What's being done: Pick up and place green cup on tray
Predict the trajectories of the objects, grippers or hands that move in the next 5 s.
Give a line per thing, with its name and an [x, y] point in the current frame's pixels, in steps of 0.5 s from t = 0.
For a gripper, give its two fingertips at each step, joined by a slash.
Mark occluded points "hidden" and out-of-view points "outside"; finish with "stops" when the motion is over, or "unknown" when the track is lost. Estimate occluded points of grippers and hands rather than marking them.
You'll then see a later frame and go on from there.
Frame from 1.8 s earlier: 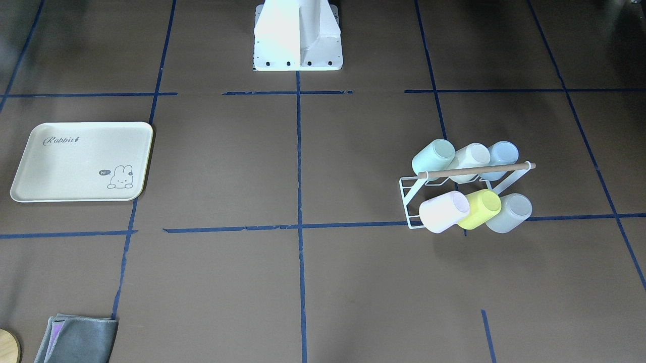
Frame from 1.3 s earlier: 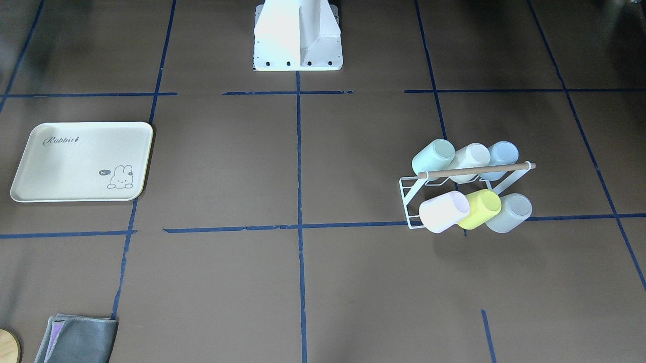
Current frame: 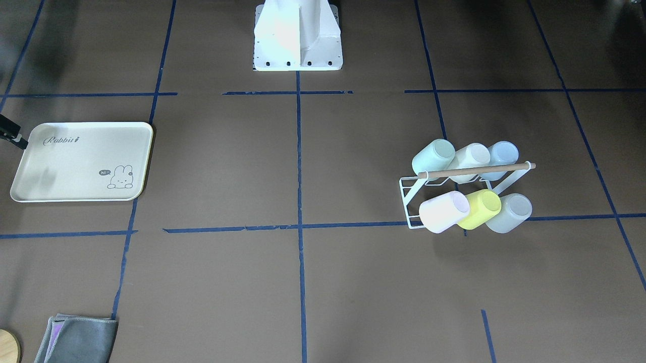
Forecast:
white rabbit tray: [83, 161] [83, 161] [83, 161] [90, 161] [122, 165] [154, 169] [209, 167] [275, 163] [295, 155] [297, 149] [297, 149]
robot's right gripper: [34, 150]/[6, 154] [42, 156]/[19, 159] [39, 157]/[23, 159] [32, 159]/[31, 159] [44, 156]/[43, 156] [78, 166]/[77, 166] [153, 167]/[152, 168] [216, 157]/[215, 158] [241, 149]/[240, 150] [241, 149]/[240, 149] [238, 155]/[226, 156]

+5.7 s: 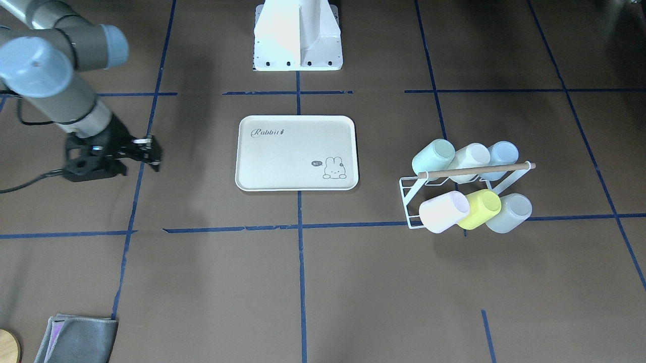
robot's left gripper: outside outside outside outside outside outside outside/[609, 153] [590, 161]/[546, 133] [550, 144]/[513, 119] [516, 133]/[496, 109] [487, 121]/[481, 97]
robot's right gripper: [160, 168]/[132, 172] [29, 156]/outside outside outside stops

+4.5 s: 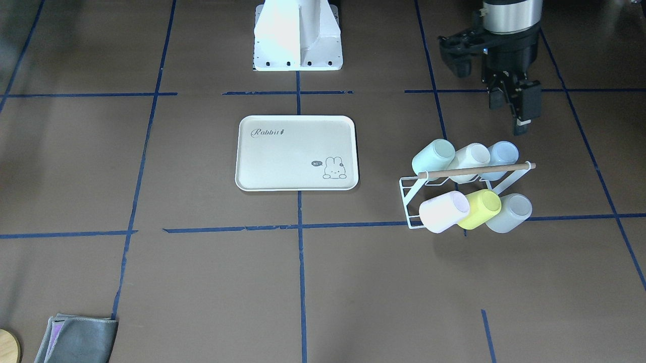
robot's left gripper: [518, 134]/[497, 110] [489, 122]/[482, 97] [468, 127]/[474, 100] [451, 142]/[461, 114] [442, 157]/[452, 129] [440, 166]/[450, 139] [439, 172]/[448, 145] [436, 177]/[444, 151] [434, 179]/[441, 154] [433, 180]/[439, 156] [435, 178]/[439, 160]

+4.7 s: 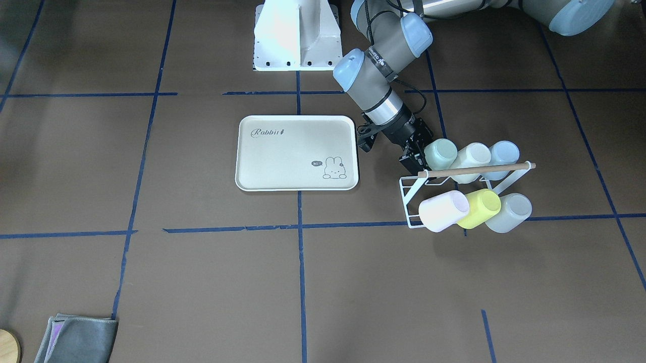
pale green cup: [436, 156] [442, 149] [447, 143] [455, 128] [465, 105] [444, 97] [413, 95] [370, 104] [350, 123] [331, 143] [312, 153]
robot's left gripper: [434, 180]/[439, 158] [437, 178]/[441, 160] [442, 171]/[446, 153] [454, 156]/[457, 138] [462, 132]/[462, 117] [443, 119]/[430, 108] [413, 116]/[391, 107] [368, 130]/[340, 117] [333, 157]/[306, 140] [327, 172]/[301, 154] [312, 176]/[289, 159]

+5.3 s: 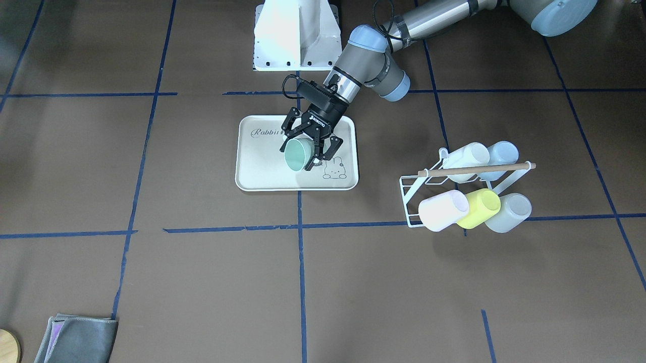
robot's left gripper: [304, 170]/[282, 153] [298, 163]/[276, 146] [301, 162]/[278, 144] [302, 160]/[278, 142] [297, 144]/[272, 122] [315, 145]/[288, 120] [351, 135]/[323, 109] [424, 144]/[393, 118] [541, 165]/[498, 139] outside/[620, 146] outside

